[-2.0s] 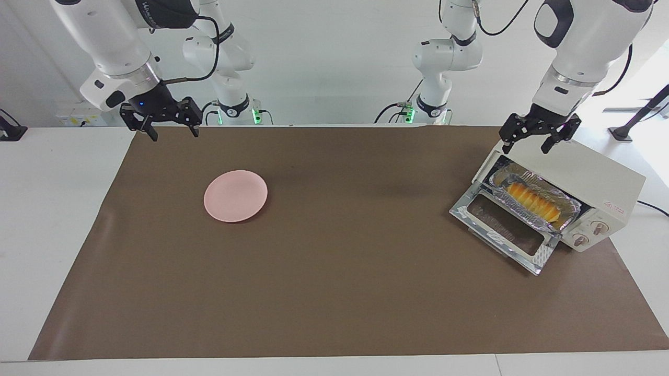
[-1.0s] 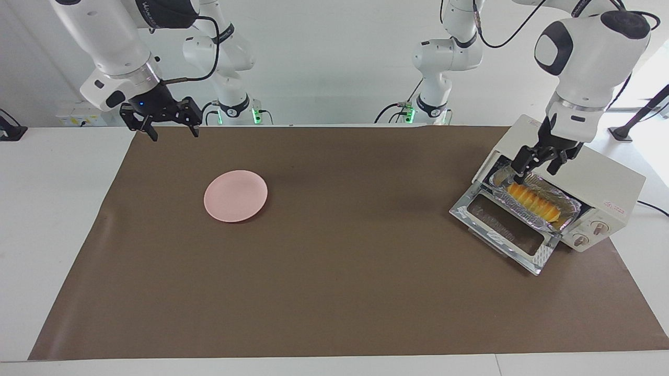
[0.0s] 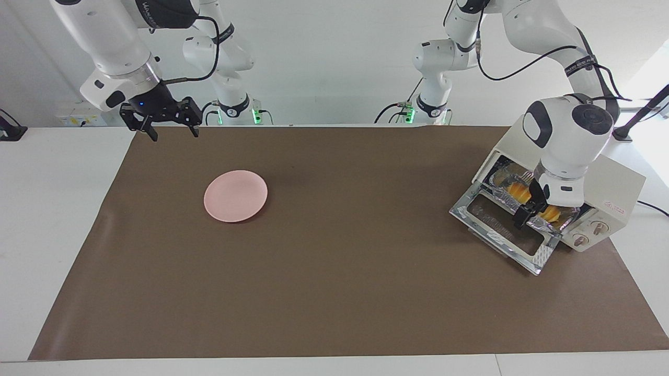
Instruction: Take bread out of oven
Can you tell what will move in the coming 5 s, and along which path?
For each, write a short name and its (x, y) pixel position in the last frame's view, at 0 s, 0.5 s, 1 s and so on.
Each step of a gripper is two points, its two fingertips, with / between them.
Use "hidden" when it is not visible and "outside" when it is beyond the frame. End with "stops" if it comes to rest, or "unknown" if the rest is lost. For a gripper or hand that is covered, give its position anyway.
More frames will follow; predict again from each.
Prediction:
foil tray: (533, 197) (533, 197) (532, 200) (523, 206) (451, 215) (369, 214) (356, 213) (361, 214) stops
yellow ridged bread loaf: (533, 202) (533, 202) (532, 204) (523, 213) (447, 223) (366, 220) (355, 218) (360, 220) stops
robot's left gripper: (521, 227)/(542, 211) (515, 229)/(532, 212) (514, 223)/(523, 214) (512, 220)/(512, 220) (417, 227)/(417, 227) (333, 220)/(334, 220) (336, 221)/(336, 221) (331, 223)/(345, 222) (368, 235)/(398, 228) (470, 212)/(502, 201) (497, 174)/(531, 166)
robot's right gripper: (157, 138)/(195, 134) (157, 138)/(195, 134) (157, 138)/(195, 134) (157, 138)/(195, 134) (157, 138)/(195, 134) (157, 138)/(195, 134) (157, 138)/(195, 134) (157, 137)/(195, 133) (159, 137)/(197, 133) (208, 152)/(245, 143) (296, 192)/(324, 178)

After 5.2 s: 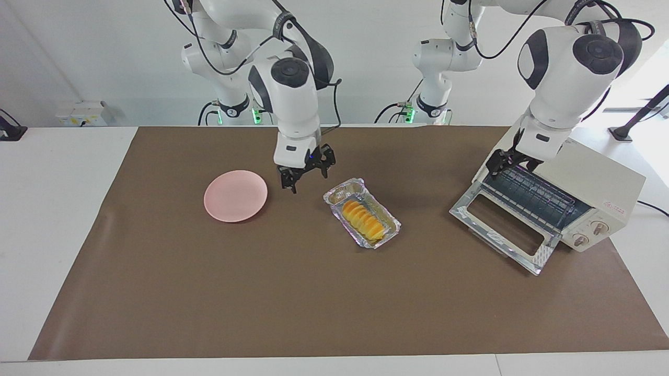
foil tray: (362, 213) (362, 213) (362, 213) (361, 214) (357, 215) (344, 216) (307, 236) (266, 252) (235, 263) stops
yellow ridged bread loaf: (363, 219) (363, 219) (363, 219) (363, 219) (361, 219) (346, 222) (304, 244) (266, 259) (238, 269) stops
robot's left gripper: (501, 160)/(535, 153) (487, 149)/(521, 145) (478, 145)/(511, 142) (483, 142)/(517, 140) stops
robot's right gripper: (314, 206)/(340, 191) (336, 231)/(358, 216) (337, 239)/(356, 222) (340, 237)/(352, 227) (343, 232)/(343, 232) (331, 226)/(332, 226) (278, 247)/(279, 247) (213, 268)/(213, 268) (214, 269)/(217, 268) (207, 261)/(234, 253) (214, 267)/(244, 258)

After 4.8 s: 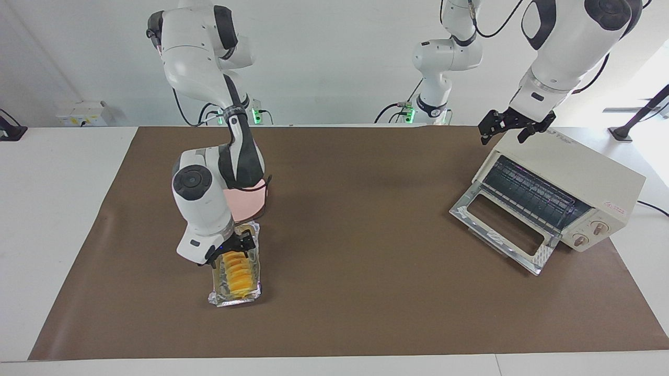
yellow ridged bread loaf: (238, 269) (239, 270) (237, 268) (232, 243) (231, 203) (235, 187) (240, 194) stops
robot's right gripper: (215, 265)/(245, 255) (223, 269)/(248, 260) (233, 268)/(237, 267) (225, 236)/(227, 235) (225, 181)/(227, 180) (232, 181)/(235, 180) (238, 191)/(241, 190) (227, 188)/(247, 182) (193, 169)/(226, 161) (169, 139)/(205, 131) (161, 149)/(197, 143)

